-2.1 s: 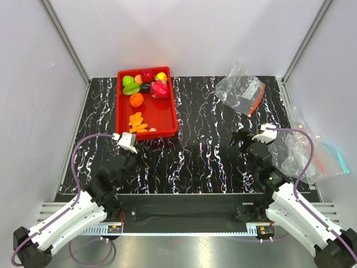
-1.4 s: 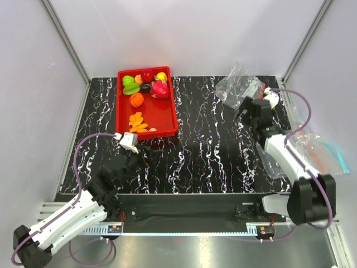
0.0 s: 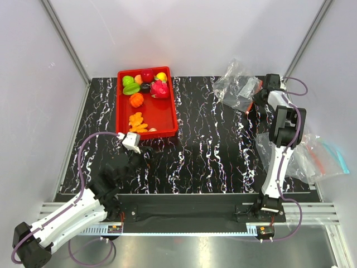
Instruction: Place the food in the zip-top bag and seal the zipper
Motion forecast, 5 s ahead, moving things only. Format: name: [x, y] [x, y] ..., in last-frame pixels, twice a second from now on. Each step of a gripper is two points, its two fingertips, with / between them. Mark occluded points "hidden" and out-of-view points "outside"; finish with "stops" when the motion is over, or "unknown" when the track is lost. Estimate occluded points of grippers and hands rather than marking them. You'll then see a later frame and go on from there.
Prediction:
clear zip-top bag with orange zipper: [237, 89] [226, 102] [200, 135] [189, 151] [191, 152] [188, 151] [186, 150] stops
left gripper: [155, 151]/[150, 166] [155, 151]/[150, 166] [159, 152]/[153, 167] [176, 159]/[167, 171] [190, 163]/[178, 175] [193, 161]/[184, 171] [195, 157]/[189, 167] [196, 154]/[193, 162] [188, 153]/[187, 156] stops
right gripper: [254, 97]/[256, 100] [245, 101]/[247, 105] [217, 132]/[221, 136] [203, 151]/[209, 157] [199, 153]/[208, 159] [198, 148]/[207, 156] [197, 142]/[206, 152] [198, 139]/[206, 150] [206, 143]/[212, 151] [206, 145]/[211, 150] [197, 140]/[205, 146]

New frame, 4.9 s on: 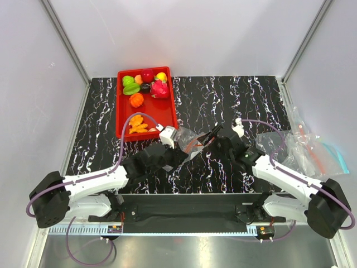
clear zip-top bag with orange zipper: [185, 147] [184, 147] [184, 147] [198, 132] [216, 150] [215, 153] [214, 155] [212, 156] [215, 154] [220, 157] [212, 159]
left gripper: [188, 154]/[186, 156] [187, 154]/[185, 156] [186, 153]/[185, 156] [194, 151]/[183, 163] [197, 147]/[184, 160] [202, 146]/[192, 155] [200, 146]/[197, 149] [197, 143]/[196, 146] [199, 143]/[197, 146] [200, 150]/[198, 153] [189, 154]/[186, 158]
right gripper: [197, 140]/[205, 146] [197, 140]/[204, 146] [199, 143]/[203, 147] [207, 125]/[209, 129] [208, 127]/[211, 131] [205, 136]/[209, 138] [205, 141]/[208, 143] [209, 146]/[212, 148] [216, 147]/[220, 148] [215, 146]/[219, 147] [213, 149]/[216, 150]

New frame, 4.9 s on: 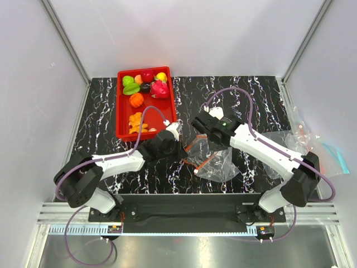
clear zip-top bag with orange zipper: [212, 159] [215, 157] [222, 157] [222, 156] [222, 156] [222, 157] [221, 156] [219, 154] stops
pink dragon fruit: [160, 89] [160, 89] [160, 89] [160, 89] [160, 89] [160, 89] [160, 89] [159, 97] [158, 114] [161, 119] [161, 119]
small orange pumpkin: [136, 100] [136, 100] [136, 100] hidden [136, 100] [136, 100] [136, 100] [136, 100] hidden [132, 106] [132, 106]
left gripper: [188, 155]/[186, 158] [193, 151]/[188, 158] [186, 138]/[179, 148] [152, 100]/[158, 114] [137, 78]/[153, 91] [140, 67]/[157, 78] [146, 62]/[161, 74] [153, 69]/[164, 84] [158, 84]/[166, 101] [163, 81]/[168, 100] [162, 107]/[166, 109]

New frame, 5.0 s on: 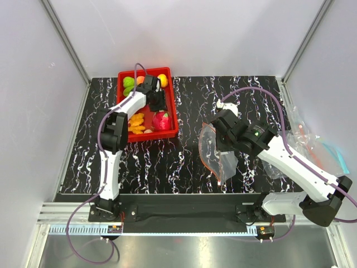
clear zip-top bag with orange zipper: [218, 154] [219, 155] [219, 155] [216, 156] [212, 156] [209, 156] [219, 160] [216, 166] [212, 169] [206, 164] [210, 164]
pink dragon fruit: [161, 119] [157, 119] [155, 118] [170, 134] [177, 140] [183, 145] [188, 149] [189, 153] [187, 156] [181, 152] [184, 155]
left gripper: [162, 109]/[166, 110] [156, 105]/[160, 103] [157, 101]/[159, 98] [172, 113]/[174, 111] [180, 117]/[182, 114] [187, 120]/[189, 117] [194, 124]/[196, 121] [198, 127]/[200, 124] [196, 130]/[197, 127] [188, 126]/[190, 123] [192, 131]/[194, 128]
right gripper: [218, 150]/[221, 151] [219, 151]/[222, 152] [216, 150]/[220, 151] [209, 149]/[212, 150] [204, 147]/[207, 148] [201, 146]/[204, 147] [205, 147]/[208, 148] [205, 151]/[208, 153] [201, 153]/[203, 155] [197, 148]/[199, 151] [196, 145]/[198, 148]

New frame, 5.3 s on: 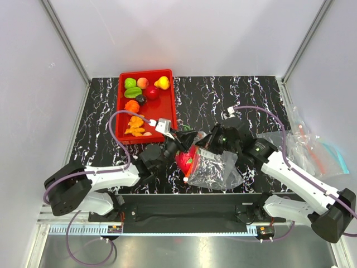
clear zip-top bag with orange zipper: [213, 165] [214, 169] [212, 172] [213, 174] [215, 176] [216, 180] [219, 187] [218, 194] [218, 194] [217, 196] [217, 197]
pink dragon fruit: [187, 158] [191, 162] [192, 165] [193, 167] [193, 169] [193, 173] [194, 177] [194, 181] [194, 181] [195, 184] [199, 187]
left gripper: [196, 135]/[198, 132] [199, 138]/[200, 135] [200, 142]/[202, 140] [203, 146]/[204, 143] [203, 149]/[204, 146] [200, 153]/[202, 150] [202, 156]/[204, 153] [201, 162]/[204, 159] [202, 162]/[205, 159] [203, 165]/[207, 161] [202, 170]/[207, 162]
right gripper: [196, 143]/[198, 146] [197, 146]/[199, 148] [198, 150]/[200, 152] [199, 151]/[202, 154] [201, 151]/[203, 154] [202, 151]/[204, 153] [204, 157]/[208, 160] [215, 160]/[224, 166] [228, 164]/[238, 170] [226, 176]/[236, 184] [220, 182]/[231, 190]

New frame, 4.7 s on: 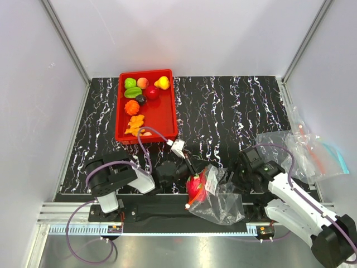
clear zip-top bag with orange zipper: [216, 197] [217, 197] [217, 198] [217, 199] [217, 198] [218, 197] [218, 197] [221, 197] [225, 199] stops
pink dragon fruit: [197, 186] [200, 187] [202, 193] [203, 195] [203, 195] [203, 195] [203, 195] [206, 195] [214, 195] stops
left gripper: [204, 166]/[208, 162] [201, 174]/[207, 162] [201, 182]/[209, 167] [201, 185]/[211, 167] [186, 185]/[194, 167] [174, 195]/[176, 177] [188, 199]/[188, 187] [193, 206]/[194, 190] [197, 204]/[200, 191] [185, 201]/[189, 193] [177, 197]/[183, 190]
right gripper: [221, 181]/[232, 189] [220, 182]/[231, 190] [219, 183]/[230, 190] [218, 183]/[230, 190] [219, 181]/[230, 189] [221, 173]/[234, 181] [217, 168]/[230, 171] [213, 177]/[225, 180] [217, 181]/[228, 185] [203, 179]/[219, 182] [184, 183]/[200, 181]

